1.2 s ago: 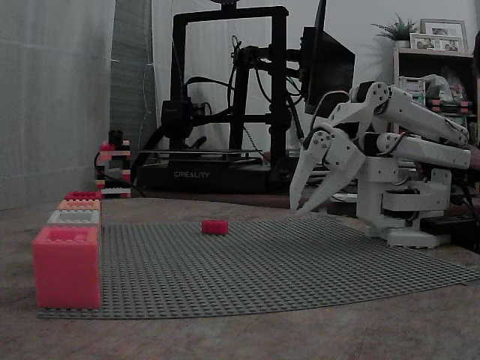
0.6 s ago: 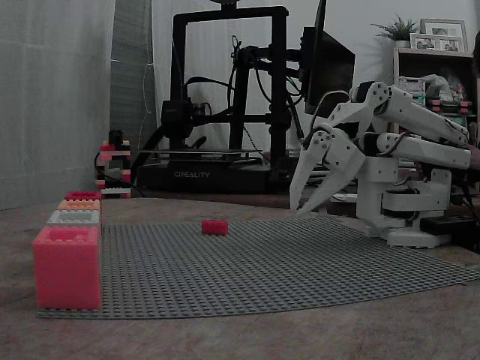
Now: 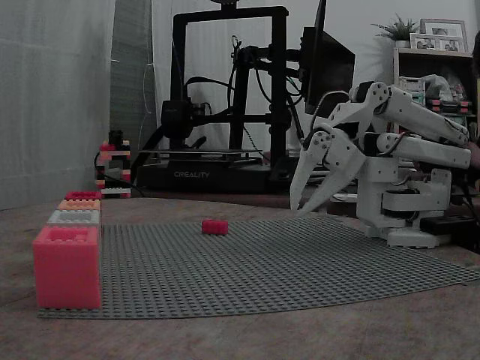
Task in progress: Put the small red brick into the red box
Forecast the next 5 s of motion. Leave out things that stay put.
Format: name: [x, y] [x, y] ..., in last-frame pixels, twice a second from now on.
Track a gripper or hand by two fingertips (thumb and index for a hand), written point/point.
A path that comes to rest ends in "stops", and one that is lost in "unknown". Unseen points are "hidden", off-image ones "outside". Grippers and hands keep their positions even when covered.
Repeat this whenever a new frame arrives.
small red brick: [215, 227] [215, 227] [215, 227] [215, 227] [216, 227] [201, 216] [165, 199] [122, 185] [88, 174] hidden hidden
human hand on the right: outside outside outside [436, 122]/[439, 114] [435, 121]/[438, 113] [434, 121]/[436, 113] [430, 121]/[433, 113] [423, 121]/[428, 113] [419, 120]/[426, 113] [424, 117]/[431, 110] [434, 121]/[440, 114]
gripper: [297, 214]/[297, 214] [259, 184]/[259, 184] [234, 201]/[232, 201] [219, 216]/[206, 215] [218, 226]/[205, 226] [214, 226]/[210, 226] [144, 178]/[141, 175] [95, 177]/[92, 172] [89, 182]/[86, 177] [88, 183]/[81, 173] [114, 168]/[114, 168]

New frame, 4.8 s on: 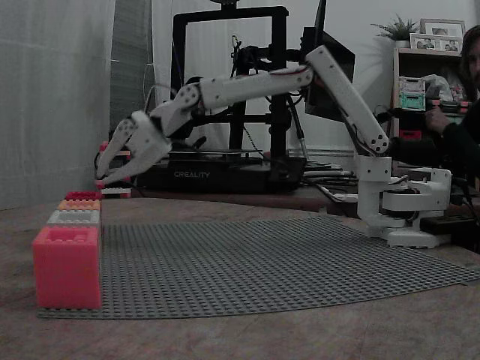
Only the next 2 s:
human hand on the right: [427, 115]/[434, 109] [446, 130]/[448, 122] [462, 142]/[461, 134] [466, 149]/[465, 141] [469, 153]/[468, 146]
gripper: [96, 184]/[96, 184] [171, 170]/[171, 170] [270, 220]/[270, 220] [297, 217]/[297, 217] [297, 214]/[297, 214]

